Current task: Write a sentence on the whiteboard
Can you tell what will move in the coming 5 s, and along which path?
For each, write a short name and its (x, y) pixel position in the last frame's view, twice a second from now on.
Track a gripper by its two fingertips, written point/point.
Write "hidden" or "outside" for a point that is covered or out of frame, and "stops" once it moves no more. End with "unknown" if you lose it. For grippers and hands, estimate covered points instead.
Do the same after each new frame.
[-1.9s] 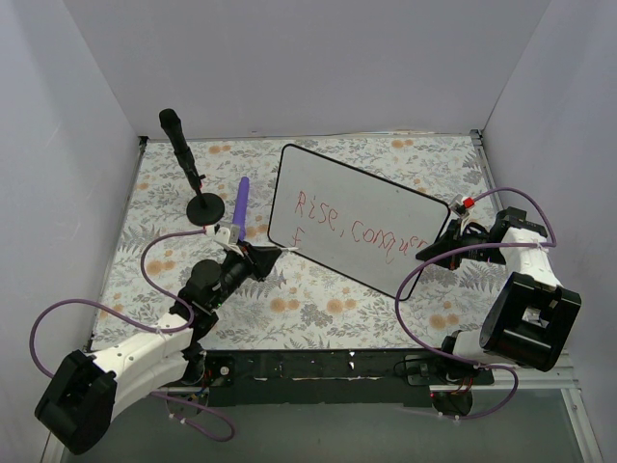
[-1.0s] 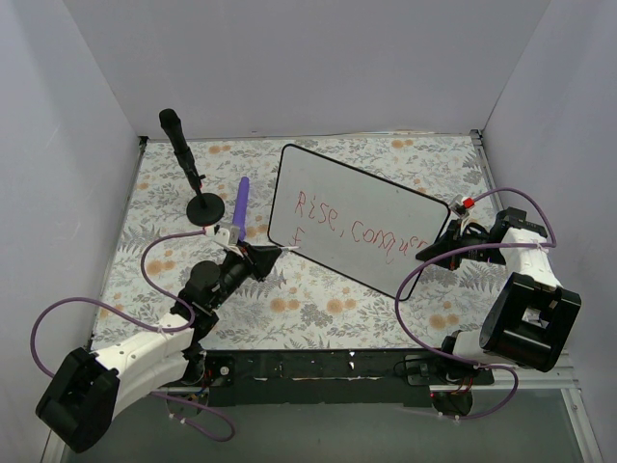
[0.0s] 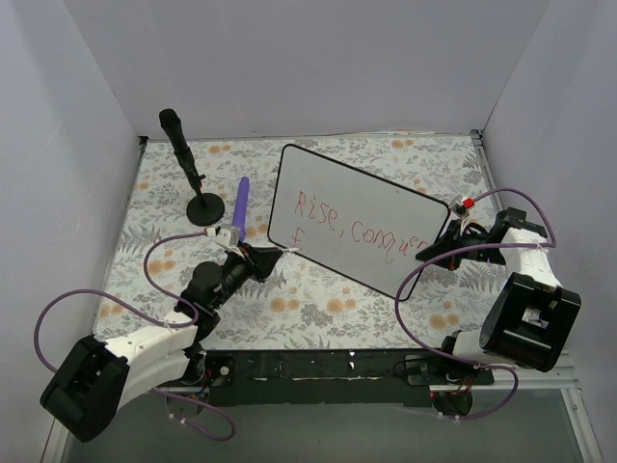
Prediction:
red whiteboard marker: (277, 251) (280, 255) (281, 254) (281, 246) (282, 241) stops
robot's left gripper: (278, 249)/(281, 249) (282, 254)/(284, 255) (284, 255)/(287, 256) (284, 240)/(287, 241) (285, 239)/(288, 240) (286, 238)/(289, 239) (286, 238)/(289, 239) (288, 241)/(291, 242) (289, 237)/(292, 238) stops

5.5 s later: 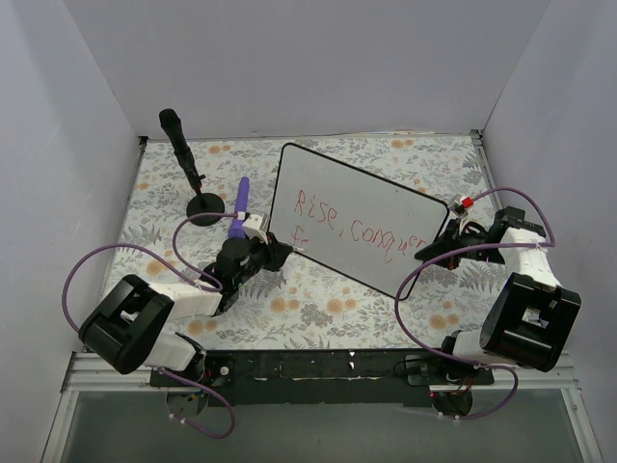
red whiteboard marker: (285, 248) (289, 241) (291, 240) (291, 239) (290, 238) (288, 240) (290, 243) (292, 240) stops
robot's left gripper: (288, 245)/(291, 246) (292, 240)/(294, 241) (296, 239)/(298, 240) (294, 237)/(296, 238) (292, 236)/(295, 237) (290, 237)/(293, 238) (292, 241)/(295, 242) (295, 237)/(297, 238) (294, 235)/(297, 235) (294, 234)/(297, 235) (297, 239)/(300, 240)

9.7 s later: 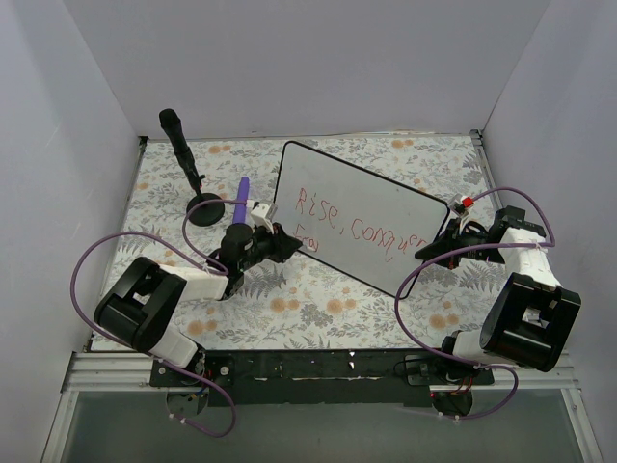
red whiteboard marker: (296, 241) (298, 233) (302, 232) (305, 236) (307, 237) (308, 235) (308, 233) (306, 236) (307, 239) (306, 244) (304, 237)
robot's left gripper: (298, 240)/(300, 241) (301, 233)/(303, 233) (307, 232)/(310, 233) (307, 237)/(310, 239) (315, 238)/(317, 239) (313, 236)/(316, 237) (311, 232)/(313, 233) (308, 233)/(310, 234) (310, 239)/(313, 240) (309, 243)/(311, 244) (307, 237)/(309, 238)

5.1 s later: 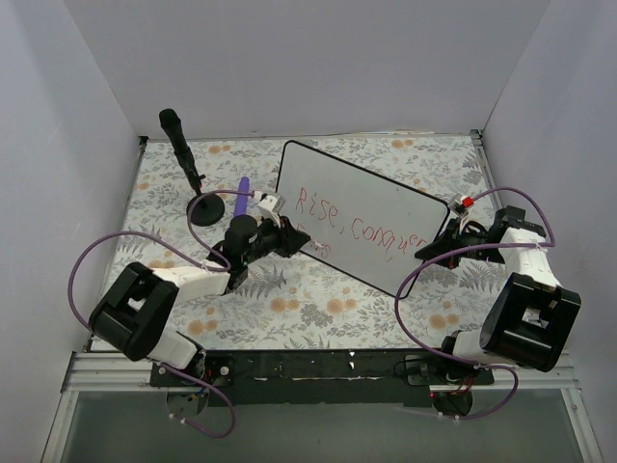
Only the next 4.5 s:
black-framed whiteboard: (354, 219) (356, 215) (359, 211) (372, 194) (386, 165) (388, 165) (390, 166) (392, 167) (392, 159) (395, 155)
red whiteboard marker: (304, 235) (288, 230) (273, 225) (267, 228) (268, 230) stops
robot's left gripper: (308, 236)/(310, 237) (295, 224)/(297, 226) (275, 221)/(278, 223) (268, 225)/(270, 226) (269, 225)/(272, 227) stops
robot's right gripper: (416, 252)/(416, 252) (416, 252)/(416, 252) (423, 239)/(423, 239) (431, 214)/(431, 214) (439, 176)/(439, 176) (440, 166)/(440, 166) (442, 182)/(442, 182) (445, 175)/(445, 175) (446, 163)/(446, 163) (448, 151)/(448, 151)

